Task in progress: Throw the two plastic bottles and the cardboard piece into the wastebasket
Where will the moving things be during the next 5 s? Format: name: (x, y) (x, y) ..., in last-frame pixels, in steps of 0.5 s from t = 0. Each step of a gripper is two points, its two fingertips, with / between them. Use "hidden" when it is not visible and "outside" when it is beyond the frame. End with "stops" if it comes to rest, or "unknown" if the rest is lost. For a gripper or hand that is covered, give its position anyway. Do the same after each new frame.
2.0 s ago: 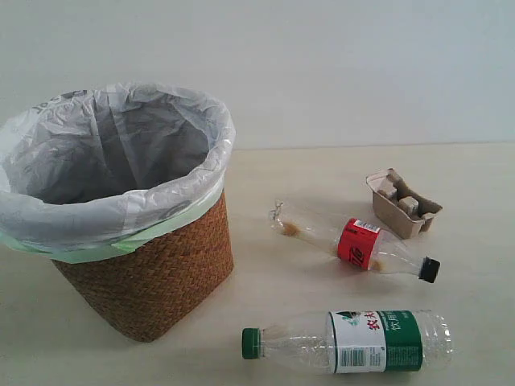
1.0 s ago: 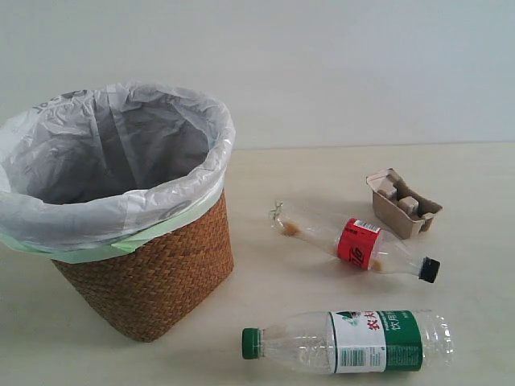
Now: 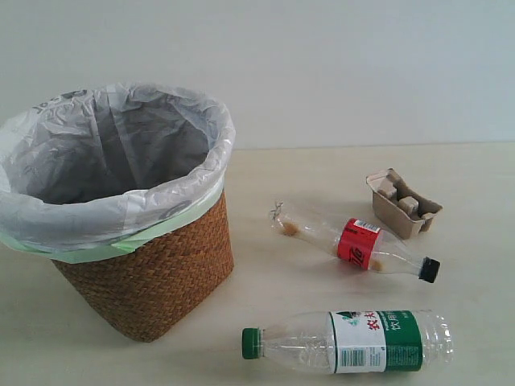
clear water bottle with green cap: (348, 342) (348, 342) (348, 342) (348, 342) (348, 342) (349, 342) (351, 342) (358, 300) (369, 195) hidden hidden
robot's right gripper: outside outside (456, 203)/(466, 200) (417, 321)/(443, 273) (403, 340)/(400, 286) (385, 375)/(383, 307) outside/(381, 345) (369, 356)/(383, 311) (320, 224)/(364, 200) (333, 192)/(381, 186) outside

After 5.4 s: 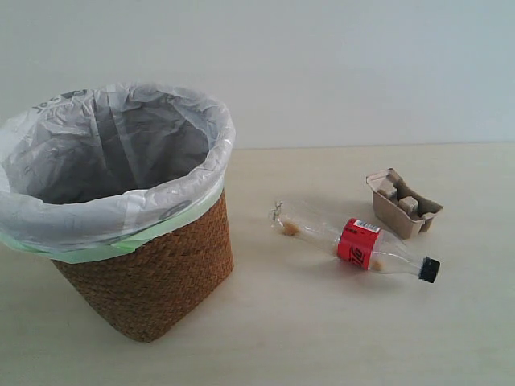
clear cola bottle with red label: (353, 242) (353, 242) (353, 242) (353, 242) (353, 242) (353, 242) (352, 243) (355, 238) (368, 222) (381, 207) hidden
robot's right gripper: outside outside (246, 29)/(301, 45) outside/(329, 1) (349, 114)/(396, 84) (349, 201)/(383, 163) (338, 250)/(365, 215) (339, 271)/(365, 237) (339, 261)/(364, 237) (358, 200)/(394, 179) outside

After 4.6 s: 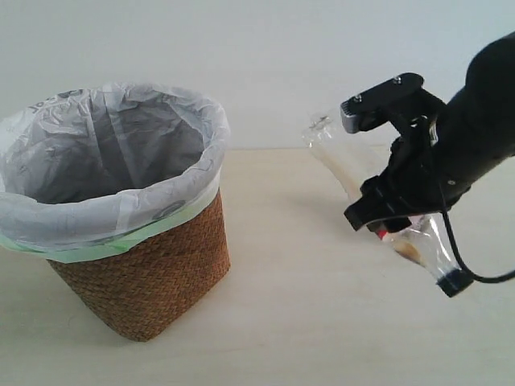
clear cola bottle with red label: (384, 203) hidden hidden (132, 182) stops
brown moulded cardboard piece: hidden (403, 204) (403, 204) (403, 204) (403, 204) (403, 204) (403, 204) (403, 204) (403, 204) (403, 204) (400, 194)
robot's right gripper: (369, 221)/(405, 200) outside outside outside (337, 21)/(404, 3) (367, 118)/(419, 98) (385, 173)/(431, 157) (381, 203)/(420, 186) (377, 210)/(414, 191) (380, 220)/(414, 198) (392, 219)/(407, 211)

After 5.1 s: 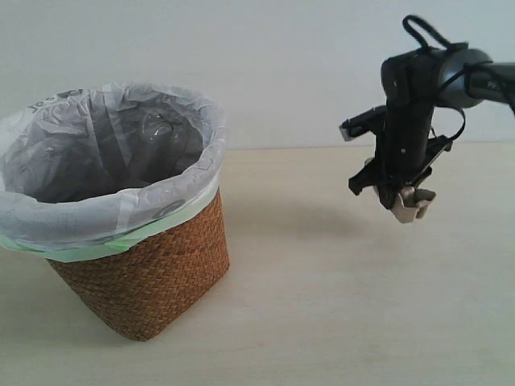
brown moulded cardboard piece: (400, 191) (441, 189) (485, 193) (512, 195) hidden hidden hidden hidden hidden hidden hidden
robot's right gripper: (388, 207)/(403, 198) (366, 184)/(386, 179) (426, 202)/(452, 199) (430, 205)/(455, 198) outside (309, 49)/(313, 47) (351, 117)/(357, 115) (506, 241)/(513, 240) outside outside outside

